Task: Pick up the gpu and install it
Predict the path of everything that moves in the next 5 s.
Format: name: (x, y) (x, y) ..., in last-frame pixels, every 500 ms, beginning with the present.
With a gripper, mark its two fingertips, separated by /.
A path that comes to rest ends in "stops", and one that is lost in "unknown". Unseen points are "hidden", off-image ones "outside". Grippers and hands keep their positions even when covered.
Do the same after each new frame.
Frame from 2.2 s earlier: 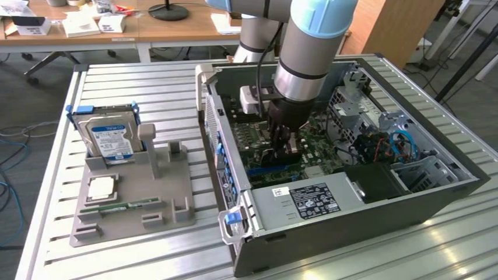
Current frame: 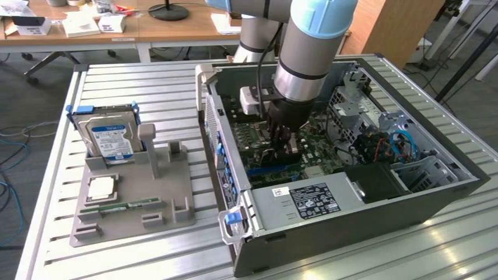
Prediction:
gripper: (272, 155)/(274, 161) (272, 155)/(274, 161) (272, 155)/(274, 161) (272, 155)/(274, 161) (272, 154)/(274, 161) (271, 153)/(275, 162) (272, 153)/(275, 162) (272, 152)/(275, 161) (272, 150)/(276, 159) (273, 147)/(276, 157) (274, 145)/(277, 154)

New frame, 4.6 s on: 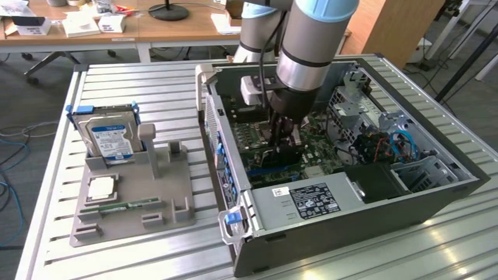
gripper: (273, 147)/(277, 156) (274, 144)/(277, 153) (275, 140)/(278, 149) (276, 136)/(280, 145) (277, 131)/(281, 141) (278, 127)/(282, 137) (279, 123)/(283, 133) stops

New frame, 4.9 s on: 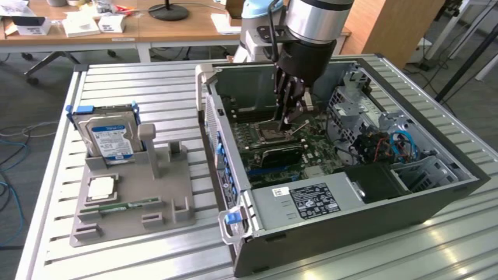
gripper: (279, 121)/(283, 130) (280, 123)/(283, 129) (281, 126)/(281, 126) (281, 126)/(281, 126) (280, 128)/(281, 128) (280, 132)/(280, 132) (279, 135)/(279, 135) (278, 138)/(278, 138) (277, 141)/(277, 141) stops

